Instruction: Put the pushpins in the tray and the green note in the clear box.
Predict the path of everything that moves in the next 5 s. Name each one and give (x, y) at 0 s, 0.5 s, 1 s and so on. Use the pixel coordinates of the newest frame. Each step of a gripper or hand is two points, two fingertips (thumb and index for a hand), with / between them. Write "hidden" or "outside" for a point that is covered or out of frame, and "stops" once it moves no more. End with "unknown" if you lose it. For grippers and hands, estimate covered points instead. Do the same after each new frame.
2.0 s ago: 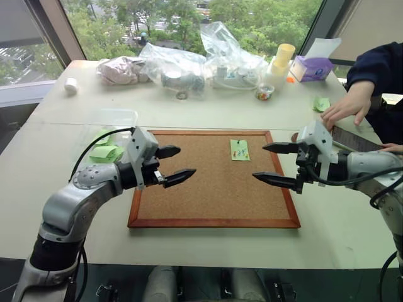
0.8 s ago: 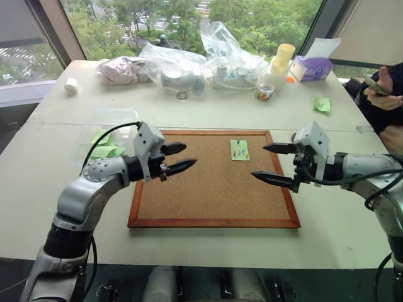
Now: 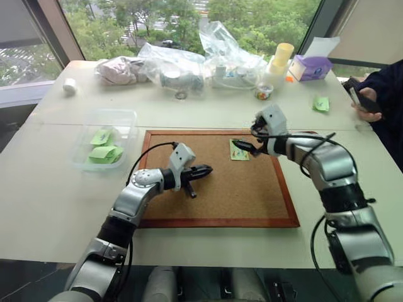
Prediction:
black pushpin: hidden (237, 142) (237, 142) (236, 142) hidden hidden hidden (304, 143) (304, 143) (304, 143) hidden
dark smartphone: (365, 101) (365, 103) (365, 104) (364, 104) (364, 104) (365, 104) (367, 103) (367, 101) (368, 97) (368, 93) (371, 96)
right gripper: (251, 131)/(232, 141) (242, 135)/(234, 140) (239, 138)/(233, 142) (237, 138)/(235, 139) (258, 126)/(256, 128) (308, 120)/(305, 121) (306, 131)/(303, 132) (298, 138)/(287, 140) (274, 144)/(263, 149) (251, 150)/(238, 158) (257, 140)/(249, 144)
human hand on the left: (360, 92)/(353, 105) (358, 93)/(349, 106) (356, 93)/(348, 106) (356, 93)/(348, 106) (355, 93)/(348, 106) (355, 92)/(349, 106) (357, 93)/(349, 101) (359, 91)/(351, 100) (361, 86)/(354, 100) (364, 82)/(357, 99) (364, 87)/(357, 99)

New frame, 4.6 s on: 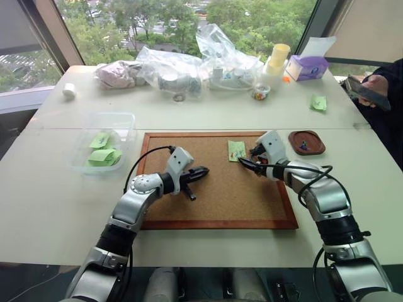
yellow pushpin: (244, 155) hidden hidden hidden hidden hidden hidden hidden hidden hidden (303, 147)
dark smartphone: (368, 93) (371, 97) stops
right gripper: (249, 150)/(237, 158) (259, 137)/(252, 141) (276, 128)/(273, 129) (309, 134)/(307, 134) (307, 134)/(298, 133) (314, 134)/(298, 131) (313, 137)/(298, 134) (314, 139)/(298, 137) (312, 138)/(295, 136) (293, 127)/(273, 127) (250, 139)/(232, 151)

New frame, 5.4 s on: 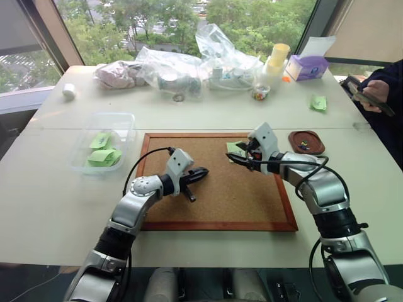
green paper note: (237, 152) (236, 152) (237, 145) (233, 148) (229, 151) (225, 154) (219, 151) (211, 148) (210, 146) (207, 147) (201, 145)
red pushpin: hidden (232, 155) (231, 148) (227, 153) (223, 157) (219, 161) hidden hidden hidden (311, 142) hidden
left gripper: (207, 169)/(209, 171) (207, 169)/(208, 171) (207, 169)/(208, 171) (211, 159)/(211, 161) (215, 149)/(214, 152) (220, 143)/(217, 145) (215, 143)/(212, 145) (208, 142)/(207, 143) (208, 139)/(206, 141) (205, 141)/(203, 143) (199, 138)/(197, 140)
right gripper: (236, 144)/(225, 154) (234, 151)/(225, 158) (230, 147)/(228, 149) (225, 151)/(223, 154) (221, 156)/(219, 159) (217, 159)/(215, 162) (228, 143)/(227, 146) (254, 112)/(253, 115) (330, 128)/(327, 129) (328, 130)/(310, 129) (292, 120)/(271, 122)

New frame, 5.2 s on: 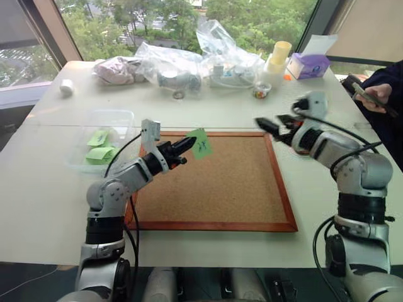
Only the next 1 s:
green paper note: (199, 143) (152, 135) (99, 133)
left gripper: (196, 137)/(195, 138) (153, 128)/(142, 131) (103, 126)/(80, 130)
right gripper: (277, 116)/(256, 120) (241, 128)/(226, 144) (227, 136)/(217, 158)

